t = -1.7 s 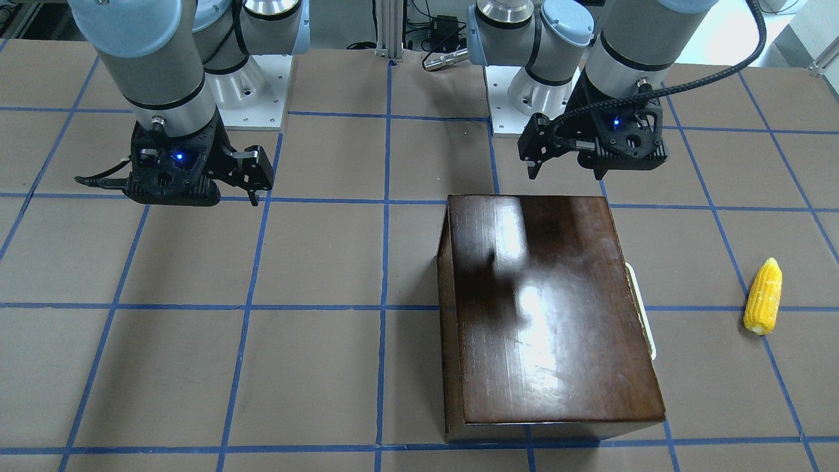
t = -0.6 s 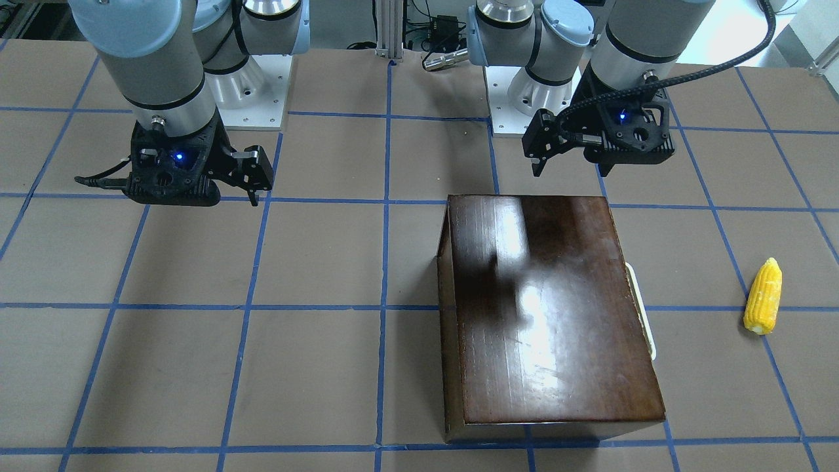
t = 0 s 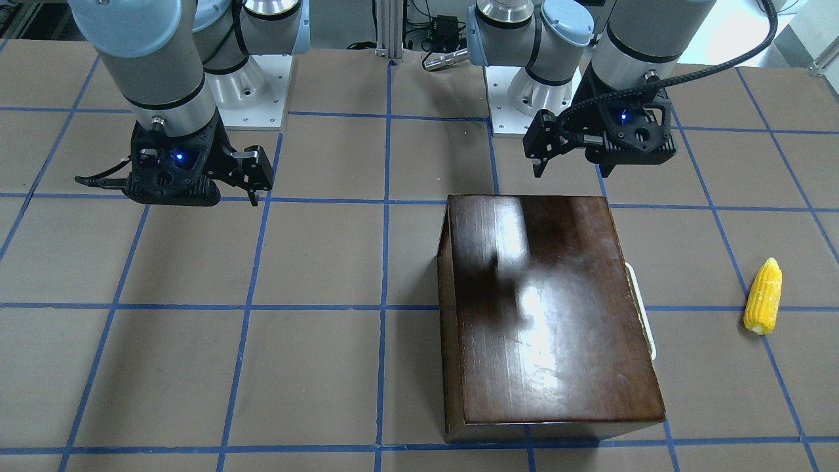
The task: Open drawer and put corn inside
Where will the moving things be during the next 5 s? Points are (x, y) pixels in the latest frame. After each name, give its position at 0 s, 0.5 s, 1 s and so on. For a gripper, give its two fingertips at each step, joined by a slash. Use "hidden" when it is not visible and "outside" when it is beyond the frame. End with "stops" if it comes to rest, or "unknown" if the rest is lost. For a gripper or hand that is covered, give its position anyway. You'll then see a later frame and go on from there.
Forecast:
robot's left gripper: (598, 175)/(538, 175) (600, 173)/(540, 173) (602, 173)/(541, 173) (602, 172)/(541, 172) (602, 171)/(541, 171) (602, 170)/(542, 170) (603, 168)/(542, 168) (621, 172)/(560, 173) (662, 187)/(601, 187) (723, 219)/(664, 214) (745, 262)/(690, 253)

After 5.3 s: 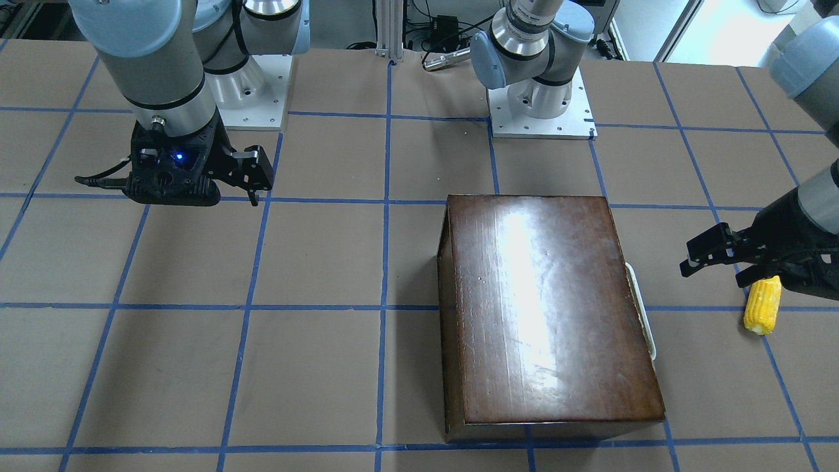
wooden drawer with white handle: (634, 311) (634, 311) (634, 311) (634, 311) (634, 311) (636, 311) (641, 312) (645, 313) (653, 313) (661, 313) (667, 313)
robot's left gripper: (733, 282)/(682, 271) (706, 302)/(660, 289) (693, 311)/(650, 297) (679, 318)/(639, 304) (670, 322)/(632, 308) (665, 322)/(628, 310) (663, 323)/(627, 310) (678, 324)/(642, 312) (688, 323)/(653, 313) (702, 319)/(667, 309) (711, 318)/(675, 308)

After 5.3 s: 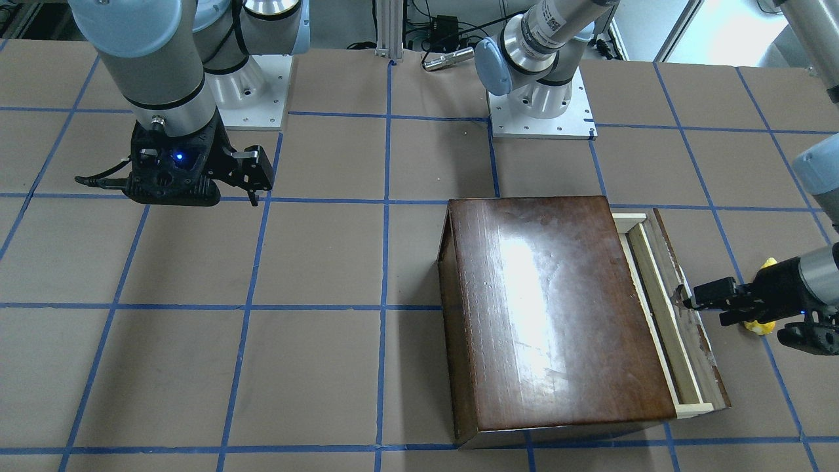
wooden drawer with white handle: (670, 313) (673, 314) (676, 315) (679, 316) (683, 317) (690, 317) stops
robot's left gripper: (717, 320)/(680, 309) (727, 324)/(688, 313) (734, 325)/(694, 313) (744, 327)/(702, 316) (750, 326)/(707, 315) (762, 324)/(719, 314) (774, 322)/(730, 311) (818, 310)/(769, 298) outside/(791, 288) (815, 311)/(768, 287) (790, 309)/(747, 284)

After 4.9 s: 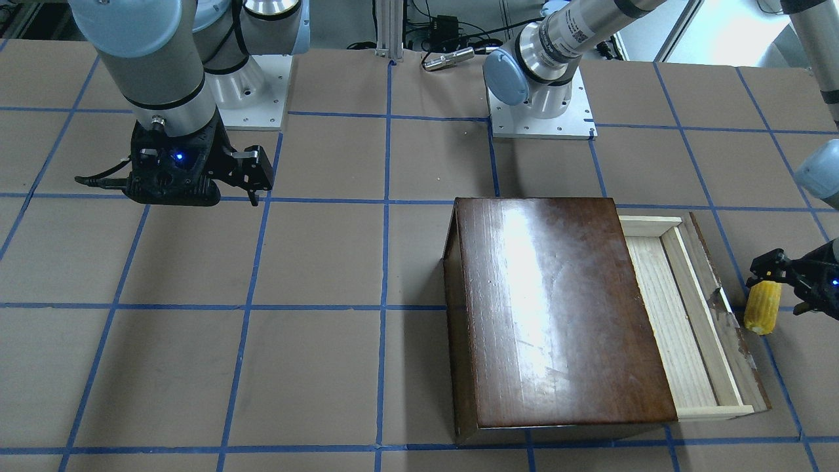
yellow corn cob: (763, 296) (763, 296) (763, 296) (763, 296) (795, 299) (816, 296) (804, 276) (775, 278) (735, 292) (695, 307) (683, 316)
robot's left gripper: (793, 311)/(749, 285) (791, 303)/(749, 278) (788, 303)/(747, 278) (772, 297)/(753, 285) (798, 299)/(779, 288) (832, 292)/(810, 283) (816, 264)/(801, 261) (749, 267)/(735, 266) (708, 281)/(694, 281) (688, 298)/(675, 298) (677, 308)/(666, 307)

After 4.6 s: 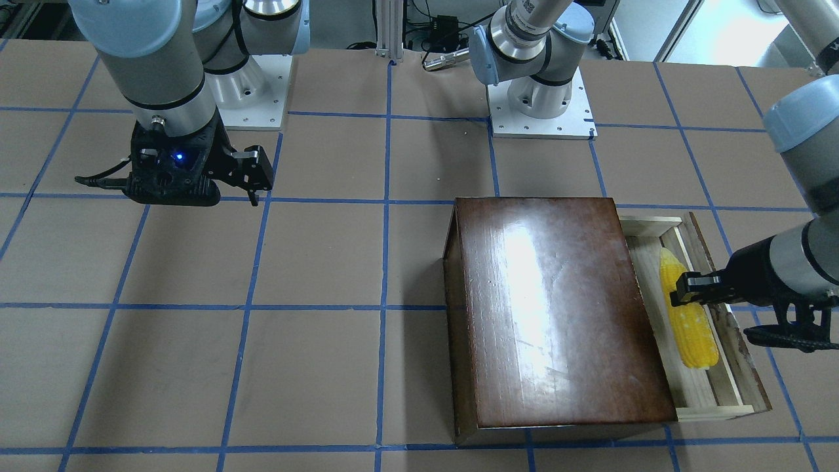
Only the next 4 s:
yellow corn cob: (688, 309) (682, 317) (674, 321) stops
robot's left gripper: (686, 300)/(672, 300) (676, 309)/(665, 308) (683, 313)/(658, 311) (709, 307)/(658, 303) (724, 281)/(666, 276) (649, 243)/(584, 235) (597, 205)/(536, 197) (588, 201)/(529, 194) (590, 193)/(530, 186)

